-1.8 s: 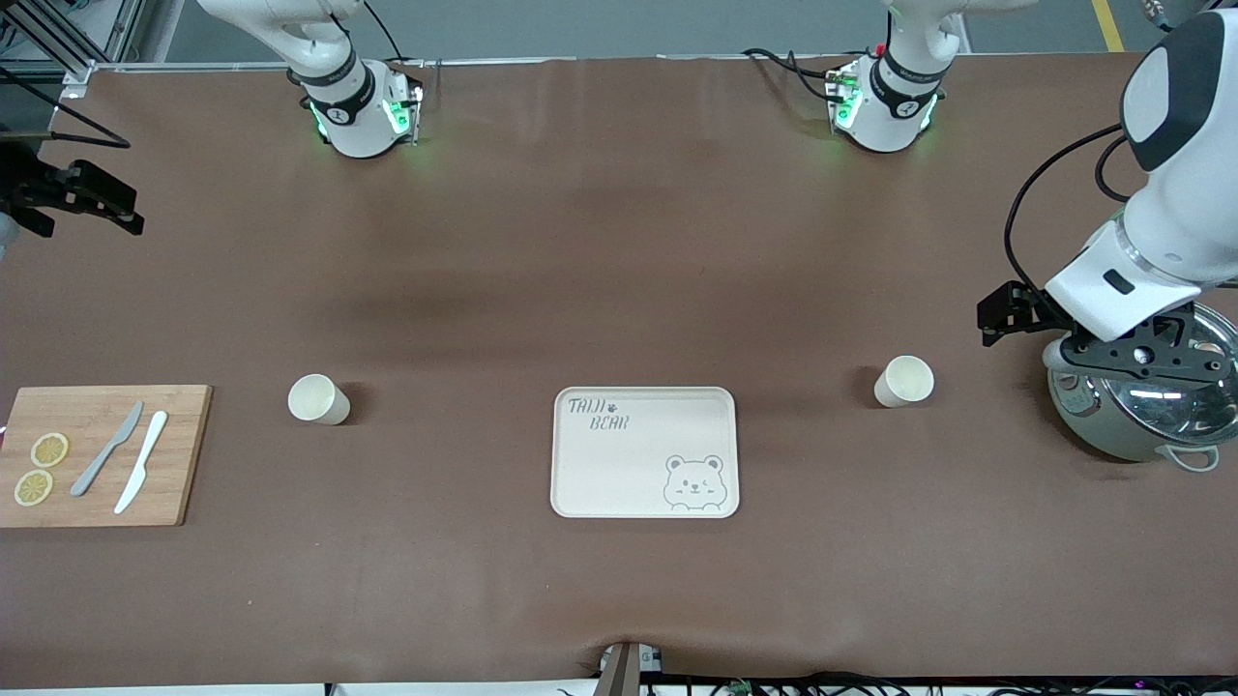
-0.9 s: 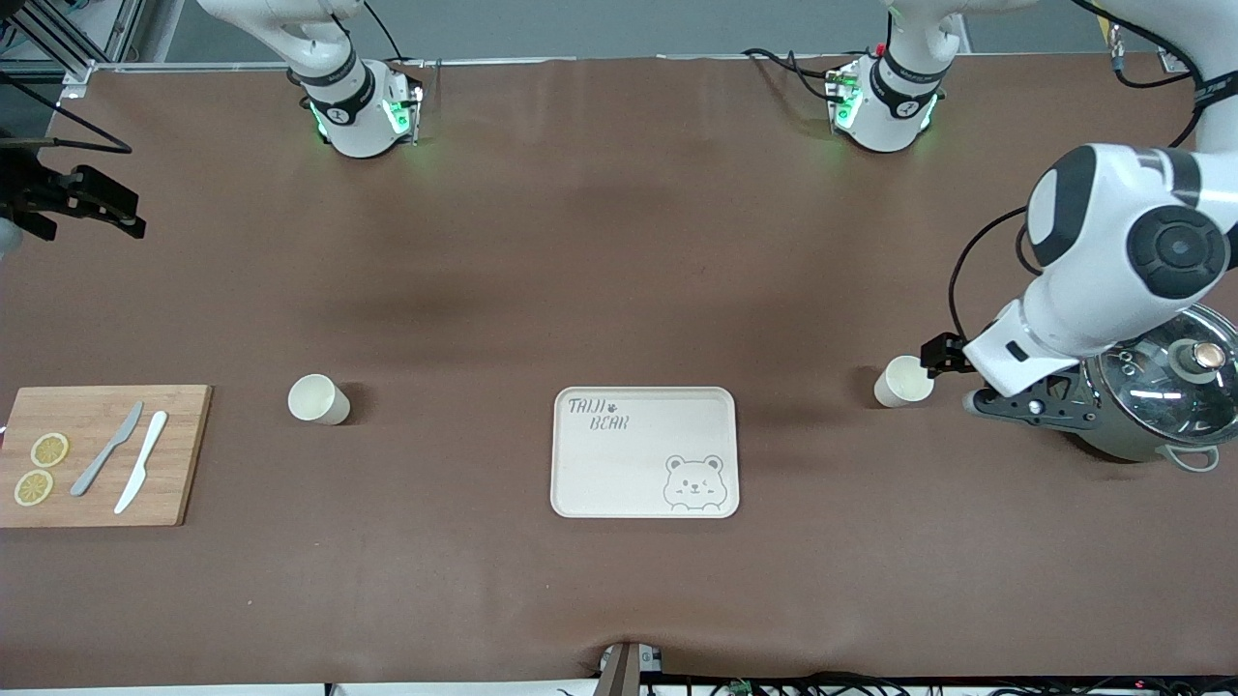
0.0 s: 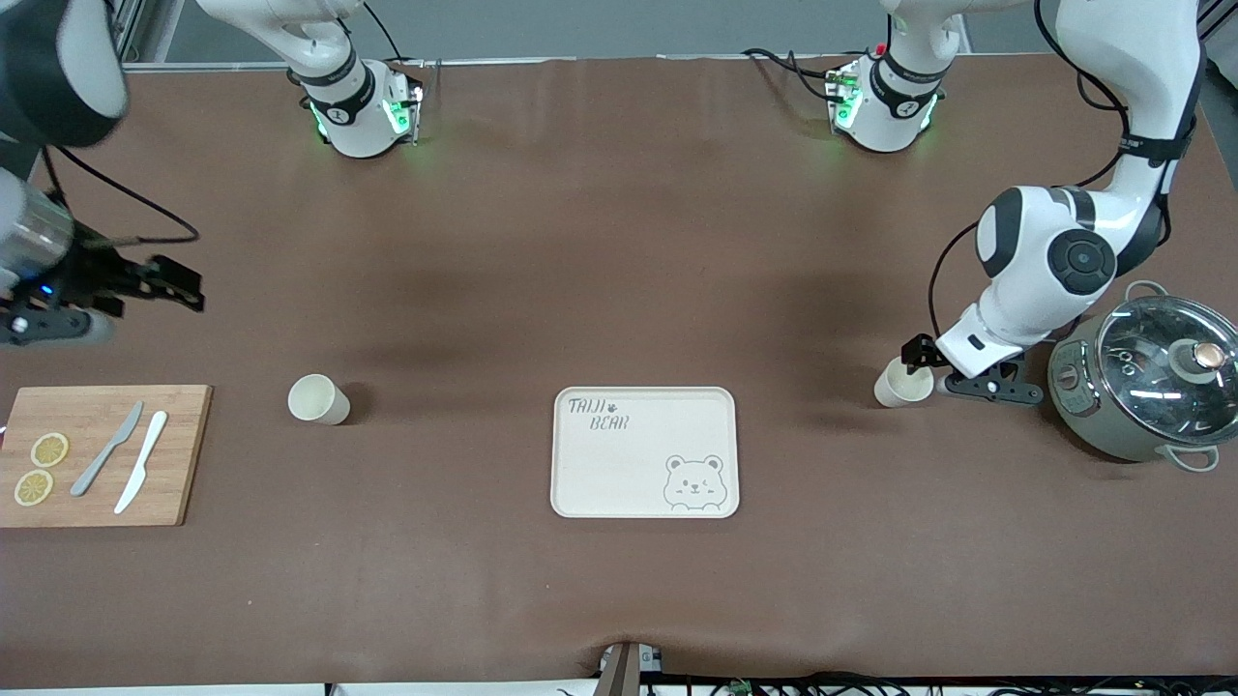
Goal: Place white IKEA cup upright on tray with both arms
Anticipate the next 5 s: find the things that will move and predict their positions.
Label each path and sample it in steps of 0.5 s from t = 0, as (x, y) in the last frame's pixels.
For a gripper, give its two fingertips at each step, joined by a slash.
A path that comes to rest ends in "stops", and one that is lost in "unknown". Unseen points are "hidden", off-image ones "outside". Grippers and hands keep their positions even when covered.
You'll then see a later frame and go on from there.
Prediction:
white cup: (319, 400) (319, 400) (319, 400) (319, 400) (319, 400) (319, 400) (319, 400) (319, 400) (327, 399) (403, 393) (528, 409)
white cup: (903, 381) (903, 381) (903, 381) (903, 381) (895, 390) (874, 410) (790, 430) (739, 442) (713, 437) (701, 432) (702, 426)
robot's left gripper: (912, 371)/(967, 378) (910, 371)/(965, 378) (915, 375)/(969, 383) (907, 380)/(954, 387) (910, 396)/(920, 397) (902, 414)/(905, 414) (800, 428)/(802, 428) (753, 442)/(754, 442) (722, 431)/(724, 431) (714, 428)/(716, 427) (708, 436)/(736, 428)
robot's right gripper: (121, 307)/(196, 302) (206, 364)/(268, 356) (229, 389)/(288, 380) (237, 399)/(292, 387) (242, 412)/(295, 398) (253, 415)/(305, 400) (263, 417)/(314, 402) (288, 415)/(309, 408) (307, 407)/(309, 406) (367, 401)/(370, 401) (524, 400)/(527, 401)

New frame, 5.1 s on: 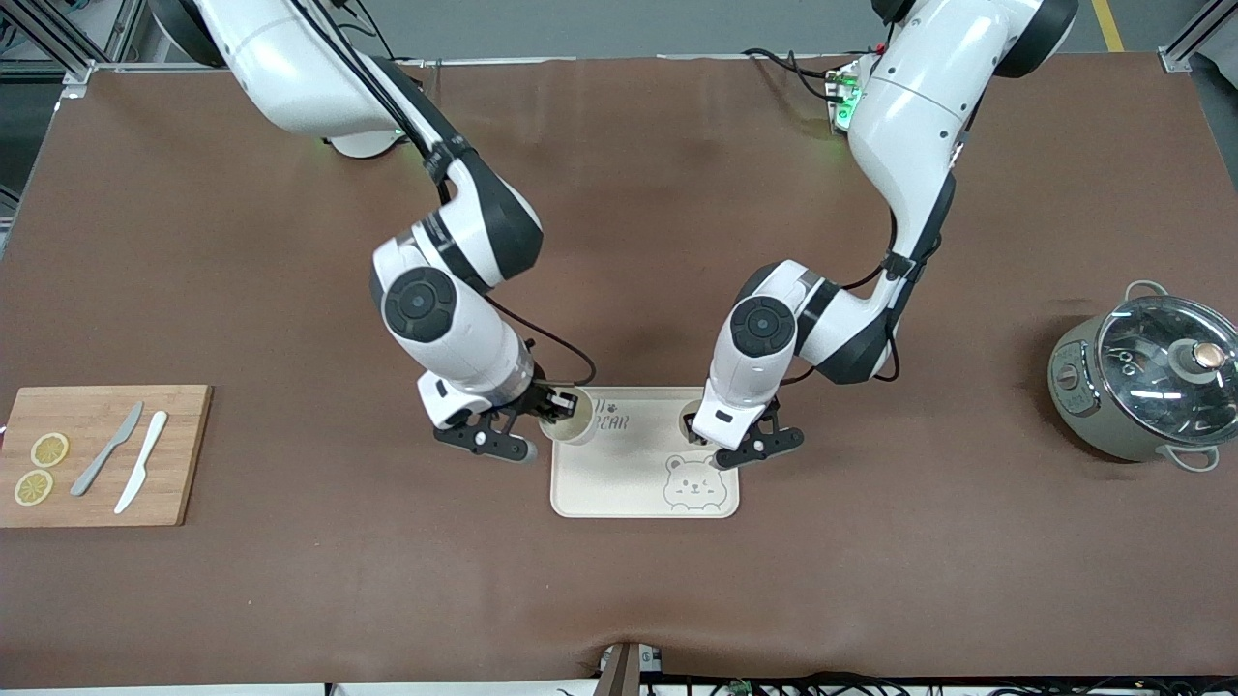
white cup: (567, 418) (584, 420) (601, 422) (609, 425) stops
robot's left gripper: (704, 438)/(741, 427) (709, 445)/(762, 427) (801, 465)/(857, 437) (997, 460)/(1066, 436) (1033, 456)/(1102, 435) (1062, 450)/(1131, 436) (1101, 437)/(1175, 435) (1110, 433)/(1186, 436) (1105, 436)/(1178, 435) (1106, 436)/(1179, 434) (1087, 438)/(1160, 435)
robot's right gripper: (548, 414)/(550, 414) (571, 428)/(573, 428) (593, 423)/(595, 424) (589, 429)/(591, 429) (591, 433)/(593, 433) (574, 432)/(608, 437) (549, 413)/(603, 422) (506, 353)/(567, 363) (340, 294)/(412, 298) (144, 292)/(216, 286) (113, 319)/(183, 311)

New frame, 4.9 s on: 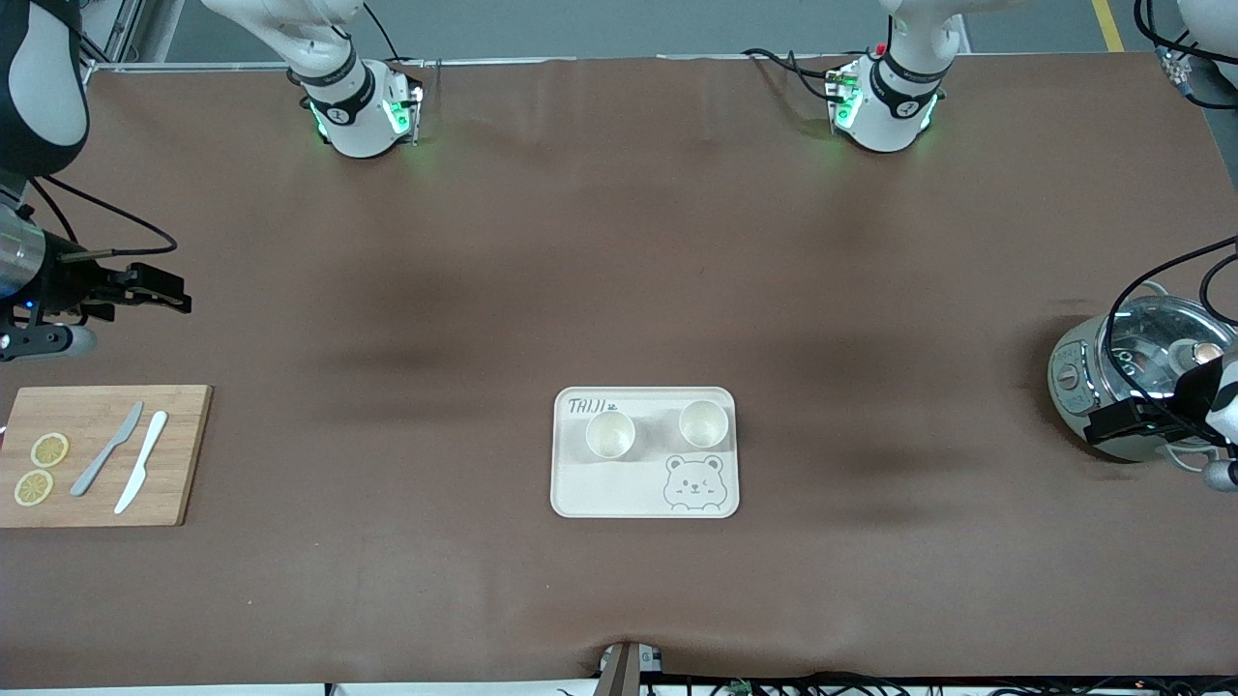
robot's left gripper: (1092, 438)/(1164, 435) (1075, 438)/(1147, 436) (986, 436)/(1058, 442) (1003, 437)/(1075, 441) (994, 438)/(1065, 440) (1001, 439)/(1074, 440) (998, 430)/(1070, 434) (983, 423)/(1054, 429) (999, 422)/(1073, 432) stops
robot's right gripper: (116, 313)/(186, 305) (119, 328)/(187, 320) (120, 328)/(188, 320) (120, 328)/(188, 321) (94, 312)/(166, 304) (61, 244)/(139, 238) (42, 227)/(123, 221) (31, 220)/(112, 215) (95, 218)/(167, 222) (104, 216)/(176, 221) (139, 214)/(208, 224)

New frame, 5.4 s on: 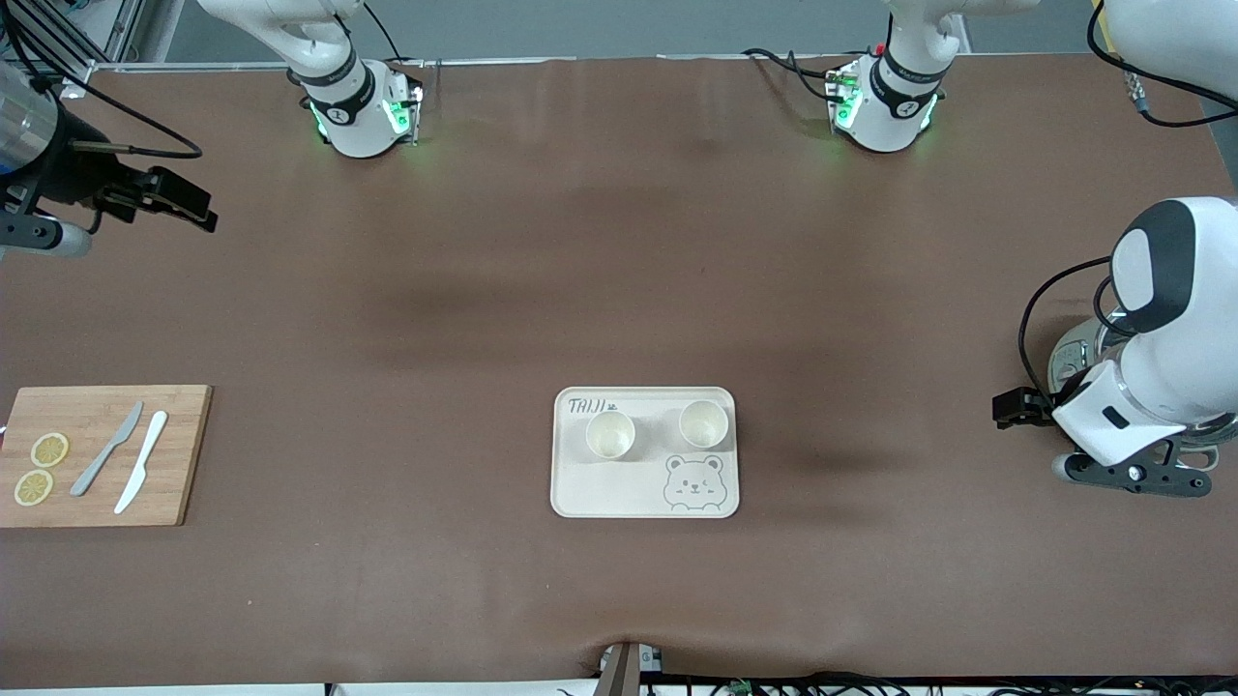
robot's left gripper: (1003, 422)/(1077, 432) (1004, 422)/(1078, 432) (1004, 422)/(1079, 432) (1004, 422)/(1079, 432) (1010, 423)/(1085, 431) (1010, 423)/(1085, 431) (1006, 421)/(1079, 433) (1014, 419)/(1087, 435) (1017, 418)/(1090, 436) (1014, 420)/(1086, 433) (1029, 416)/(1101, 438)
robot's right gripper: (137, 215)/(211, 223) (84, 221)/(163, 224) (71, 227)/(149, 226) (73, 228)/(151, 226) stops

